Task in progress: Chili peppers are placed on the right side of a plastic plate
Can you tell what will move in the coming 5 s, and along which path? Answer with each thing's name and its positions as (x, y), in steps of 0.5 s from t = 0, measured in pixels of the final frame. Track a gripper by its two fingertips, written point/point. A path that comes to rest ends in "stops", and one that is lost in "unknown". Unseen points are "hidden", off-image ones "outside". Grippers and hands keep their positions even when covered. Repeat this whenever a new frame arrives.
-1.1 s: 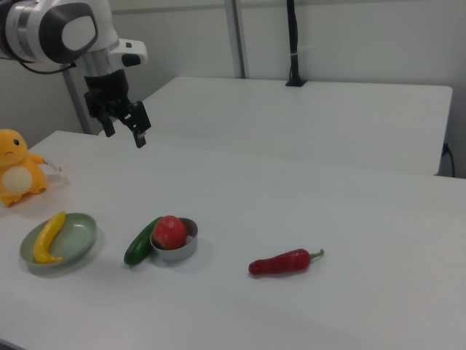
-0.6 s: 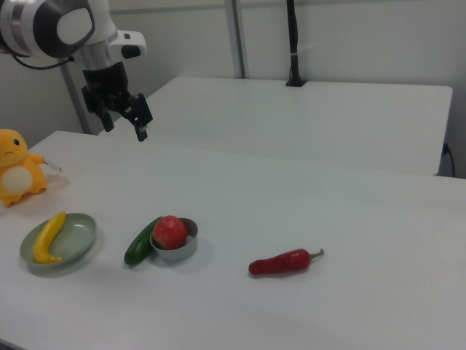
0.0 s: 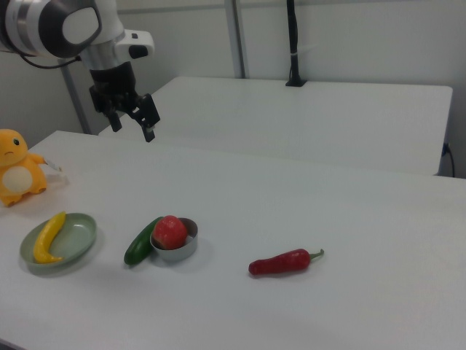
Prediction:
red chili pepper: (284, 262) (284, 262) (284, 262) (284, 262) (284, 262) (284, 262) (282, 258) (268, 229) (255, 200) (214, 189) (151, 191)
gripper: (151, 139)/(121, 130) (188, 140)/(159, 130) (242, 178)/(220, 160) (264, 224)/(257, 198) (272, 251)/(265, 225) (281, 272)/(273, 247) (290, 285)/(280, 263) (292, 282)/(286, 271) (281, 242)/(275, 231) (218, 181)/(210, 172) (145, 181)/(137, 175)

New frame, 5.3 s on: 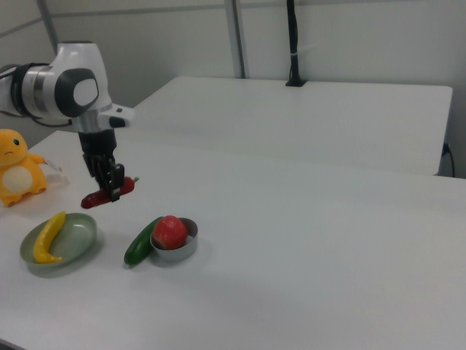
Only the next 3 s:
red chili pepper: (109, 192) (105, 219) (101, 245) (99, 256) stops
gripper: (116, 200)/(108, 195) (106, 231)/(96, 227) (102, 245)/(91, 242) (107, 242)/(85, 237) (112, 195)/(90, 189) (134, 156)/(111, 147) (137, 139)/(109, 132)

